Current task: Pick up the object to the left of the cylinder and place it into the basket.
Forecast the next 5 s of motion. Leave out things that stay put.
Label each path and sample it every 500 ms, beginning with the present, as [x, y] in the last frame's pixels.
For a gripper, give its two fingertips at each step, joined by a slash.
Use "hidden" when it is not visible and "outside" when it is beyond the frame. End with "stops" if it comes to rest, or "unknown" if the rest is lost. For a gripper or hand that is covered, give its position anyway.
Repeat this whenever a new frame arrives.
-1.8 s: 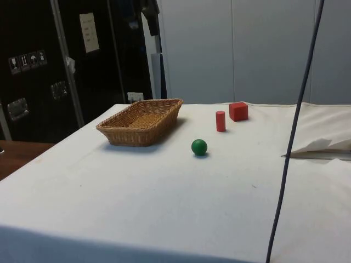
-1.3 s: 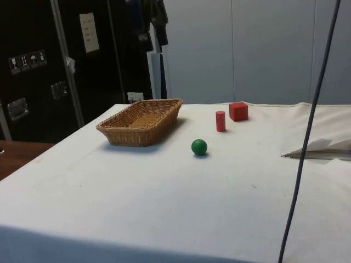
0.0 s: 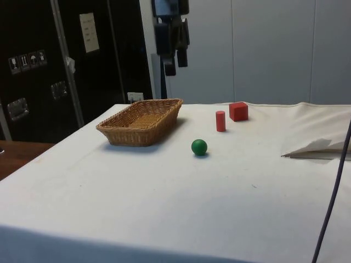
robot gripper: [171, 74]/[183, 65] [174, 84]/[186, 74] [178, 94]/[189, 84] [183, 105]/[192, 94] [188, 121]/[197, 107] [193, 129]/[201, 115] [197, 138]/[206, 122] [198, 143]/[207, 128] [197, 148]/[206, 133] [197, 153]/[205, 139] [197, 153]/[202, 143]

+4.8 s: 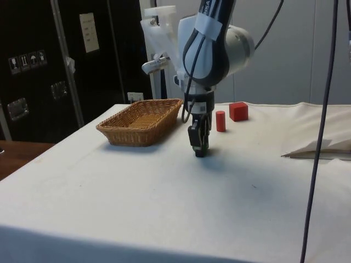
green ball: [201, 147] [195, 142] [183, 132] [170, 122] [158, 113] [150, 108] [144, 106] [145, 105] [147, 112] [145, 116] [156, 118]
robot gripper: [200, 155]/[204, 145] [194, 150]/[199, 140] [180, 140]/[186, 130] [167, 130]/[173, 121] [155, 120]/[161, 112] [147, 115]/[154, 106] [140, 113]/[148, 105] [142, 112]/[148, 104] [145, 119]/[150, 111] [143, 123]/[148, 115] [139, 124]/[151, 110]

